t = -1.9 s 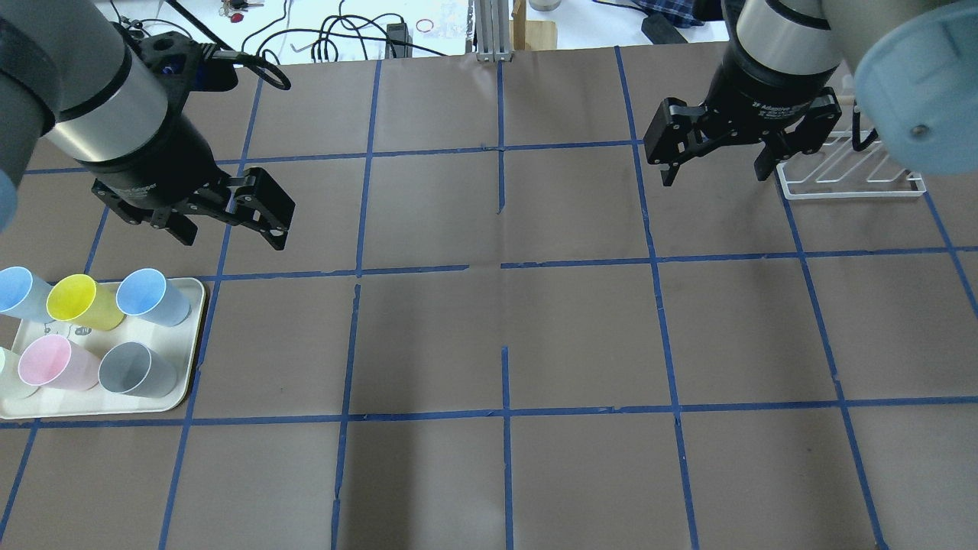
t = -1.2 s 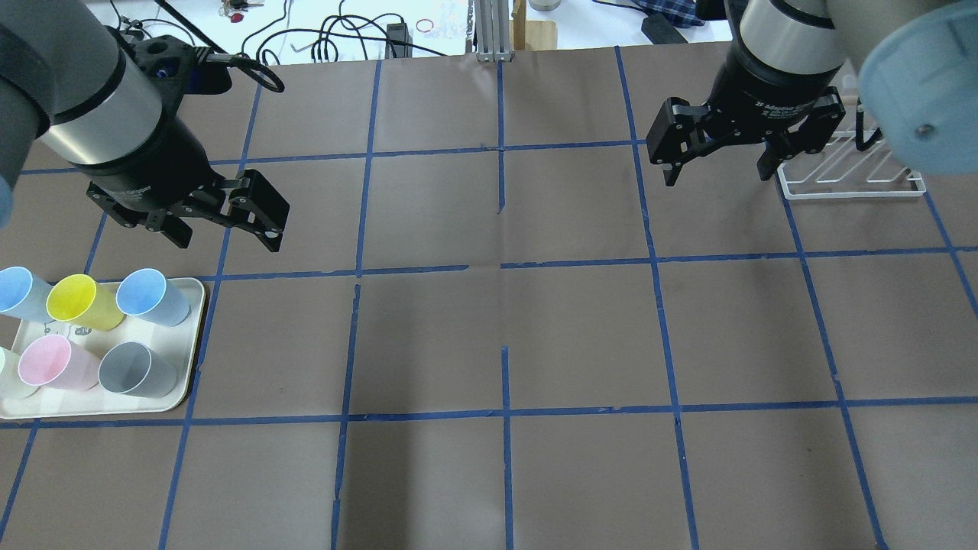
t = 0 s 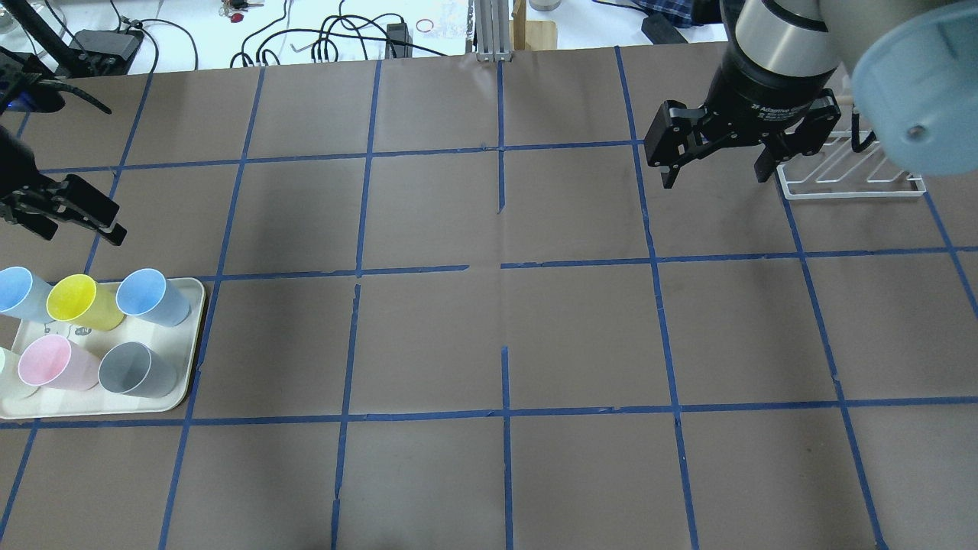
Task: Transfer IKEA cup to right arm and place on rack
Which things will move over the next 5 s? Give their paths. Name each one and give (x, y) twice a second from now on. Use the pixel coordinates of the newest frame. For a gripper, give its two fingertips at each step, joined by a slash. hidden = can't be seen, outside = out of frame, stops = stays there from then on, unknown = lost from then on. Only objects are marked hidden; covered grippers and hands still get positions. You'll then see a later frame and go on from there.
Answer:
light blue plastic cup: (153, 298) (153, 298) (153, 298) (153, 298) (153, 298) (153, 298) (153, 298) (155, 297) (200, 245) (245, 193) (307, 140)
robot's left gripper: (77, 230)/(138, 235) (59, 230)/(111, 243) (85, 248)/(128, 264) (111, 266)/(147, 279) (121, 273)/(155, 286) (127, 275)/(157, 287) (134, 281)/(160, 291) (149, 286)/(150, 287) (154, 252)/(155, 253) (212, 199)/(213, 199) (294, 163)/(294, 161)
robot's right gripper: (670, 181)/(755, 176) (672, 182)/(757, 177) (671, 183)/(756, 178) (670, 185)/(755, 180) (668, 184)/(753, 179) (669, 185)/(755, 180) (670, 185)/(756, 180) (673, 179)/(759, 174) (675, 142)/(761, 138) (678, 143)/(766, 139) (694, 139)/(782, 137)

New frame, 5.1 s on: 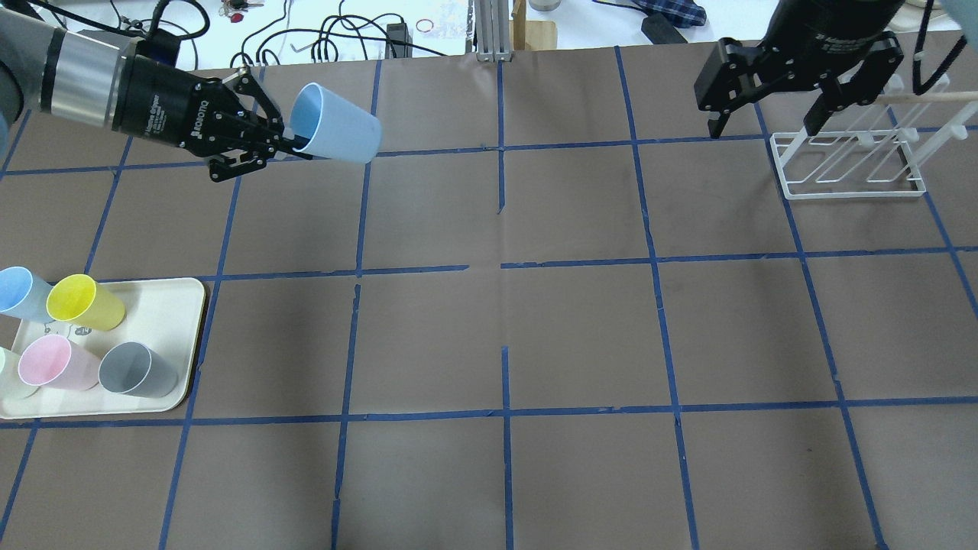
light blue plastic cup: (336, 124) (450, 97) (532, 85) (558, 102) (571, 111) (578, 113) (584, 114) stops
robot's left gripper: (324, 152)/(325, 150) (444, 135)/(444, 133) (517, 130)/(517, 127) (539, 151)/(539, 149) (561, 157)/(560, 154) (567, 160)/(566, 158) (568, 157)/(568, 155) stops
robot's right gripper: (716, 133)/(804, 131) (825, 127)/(907, 124) (841, 160)/(895, 187) (777, 138)/(798, 206) (720, 79)/(729, 166) (676, 35)/(679, 132) (665, 43)/(669, 143) (661, 48)/(664, 151) (626, 67)/(633, 167) (592, 70)/(601, 170) (590, 69)/(599, 168)

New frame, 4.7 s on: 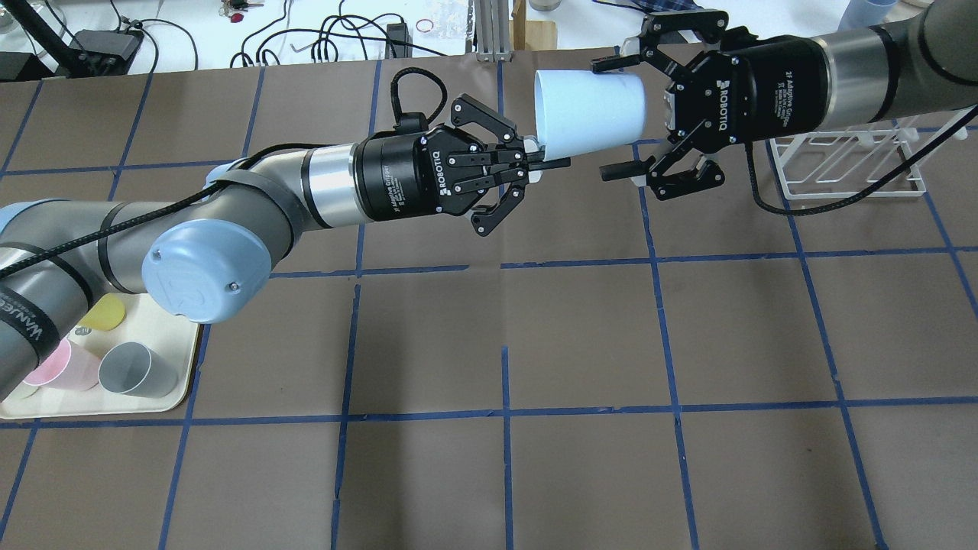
light blue plastic cup: (588, 113) (588, 114) (589, 113) (591, 107) (599, 115) (617, 148) (661, 148) (722, 133) (793, 125) (848, 127) (867, 129)
robot's left gripper: (574, 156)/(573, 153) (574, 156)/(574, 153) (574, 155)/(574, 153) (567, 161)/(564, 130) (488, 187)/(481, 100) (397, 198)/(418, 129) (313, 201)/(357, 154) (216, 213)/(283, 194) (221, 227)/(296, 217) (232, 244)/(308, 238) (228, 251)/(305, 245)
robot's right gripper: (590, 70)/(599, 170) (589, 67)/(598, 162) (586, 72)/(592, 145) (588, 68)/(592, 141) (593, 54)/(601, 127) (605, 116)/(636, 162) (637, 139)/(683, 154) (698, 124)/(747, 122) (764, 116)/(813, 111) (829, 124)/(880, 120) (840, 124)/(889, 118)

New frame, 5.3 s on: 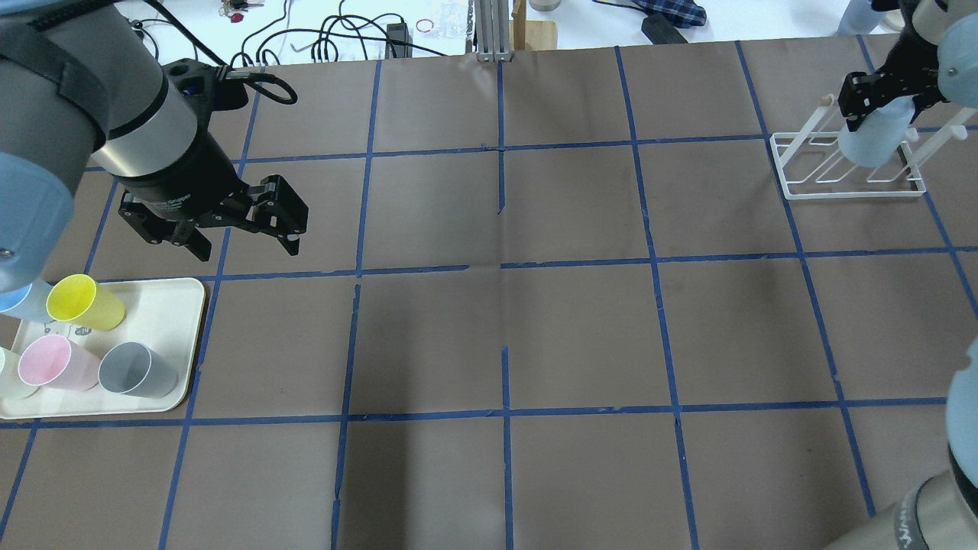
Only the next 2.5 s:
light blue plastic cup: (877, 131) (870, 127) (864, 138) (858, 150) (854, 157) (854, 157)
robot's right gripper: (851, 127)/(901, 121) (850, 126)/(899, 119) (831, 105)/(896, 97) (801, 90)/(872, 79) (701, 111)/(777, 97) (642, 146)/(720, 129)

